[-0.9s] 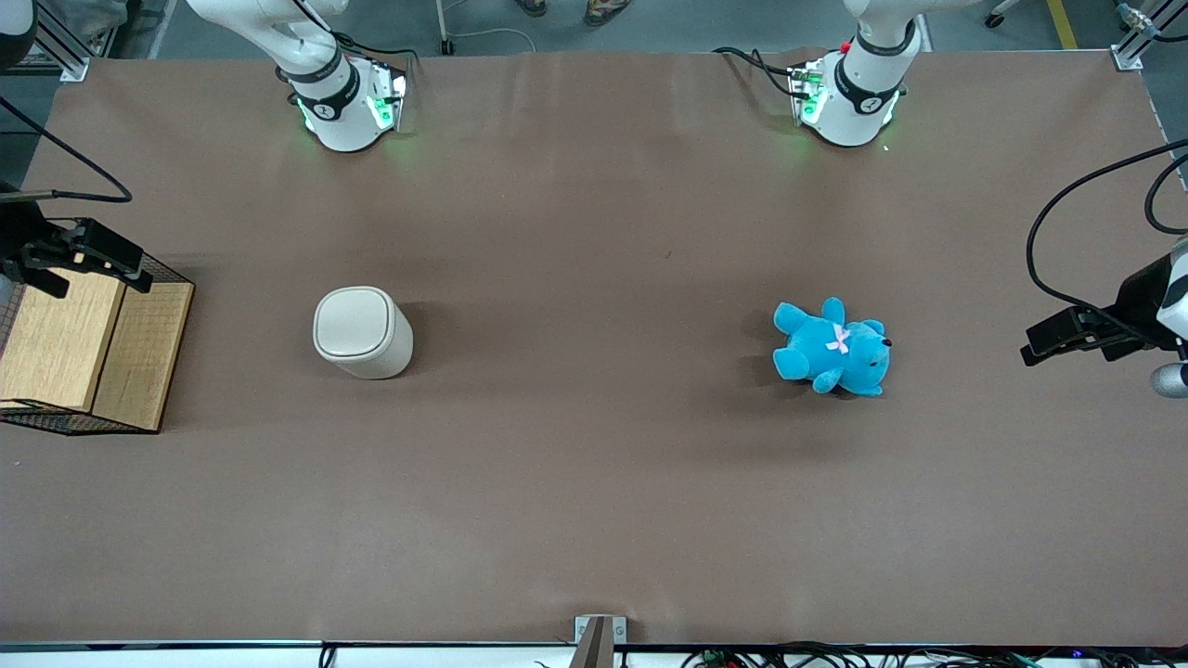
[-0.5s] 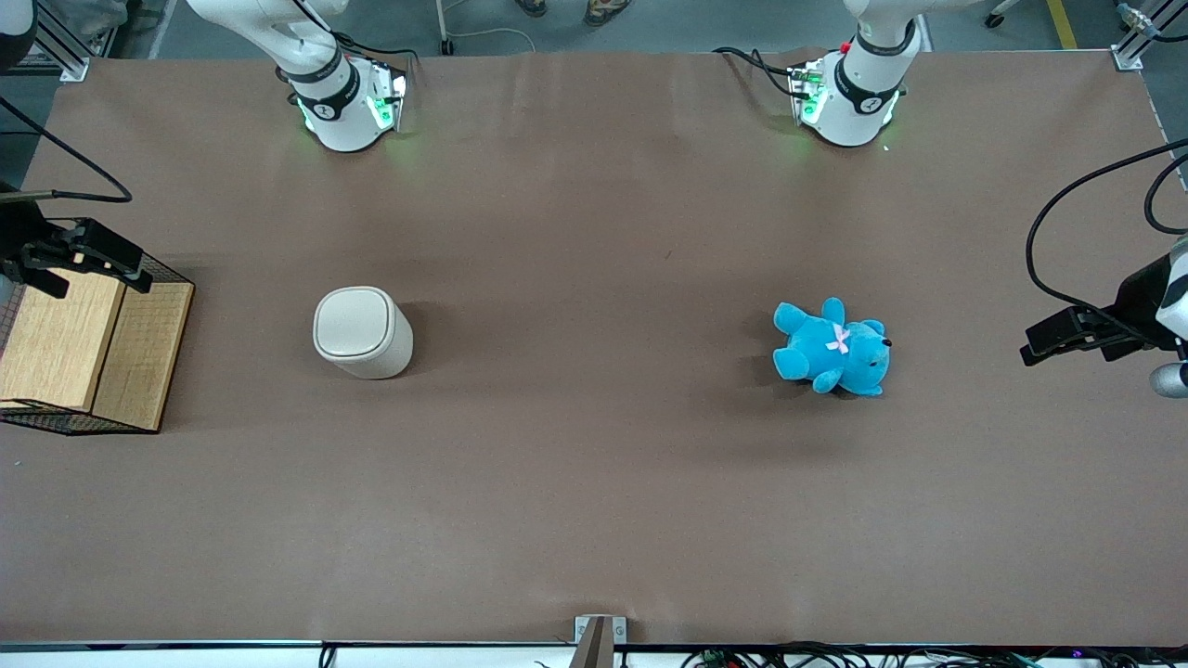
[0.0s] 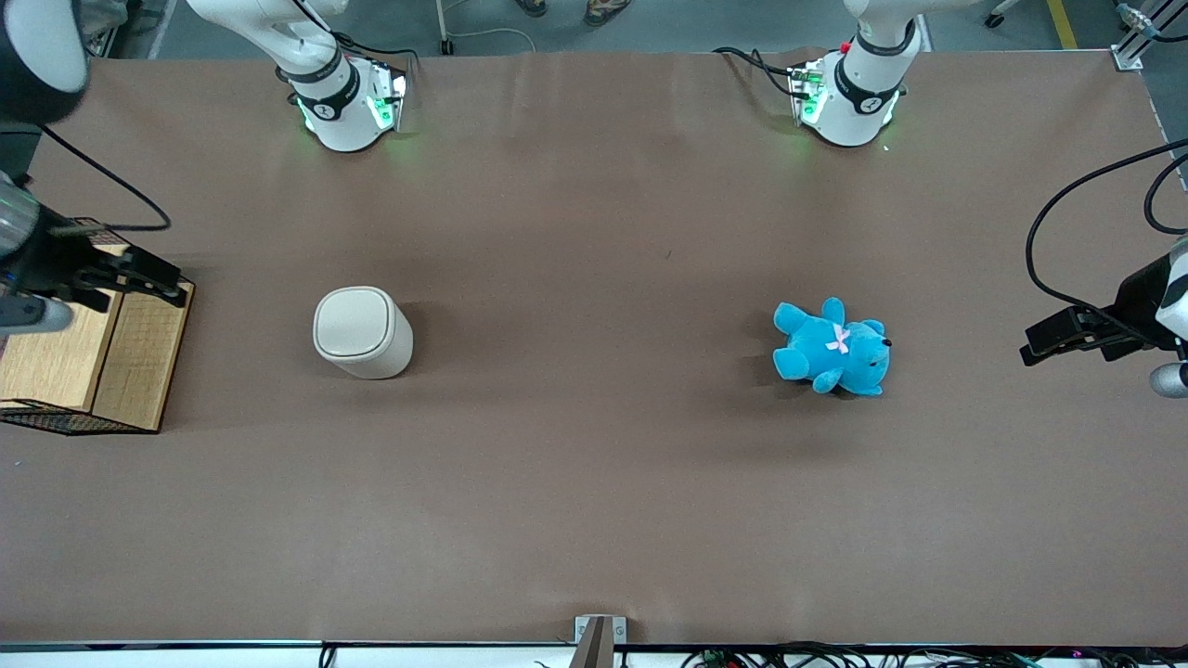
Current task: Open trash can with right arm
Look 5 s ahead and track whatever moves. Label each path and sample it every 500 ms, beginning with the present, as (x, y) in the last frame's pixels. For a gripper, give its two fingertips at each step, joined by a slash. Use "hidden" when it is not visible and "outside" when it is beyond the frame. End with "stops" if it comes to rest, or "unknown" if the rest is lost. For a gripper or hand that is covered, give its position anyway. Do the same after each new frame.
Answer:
left gripper: (184, 306)/(187, 293) (276, 310)/(276, 297) (338, 307)/(338, 295) (353, 307)/(353, 296) (343, 304)/(343, 292) (250, 288)/(251, 275) (171, 295)/(175, 282) (156, 288)/(160, 275) (141, 281)/(145, 268) stops

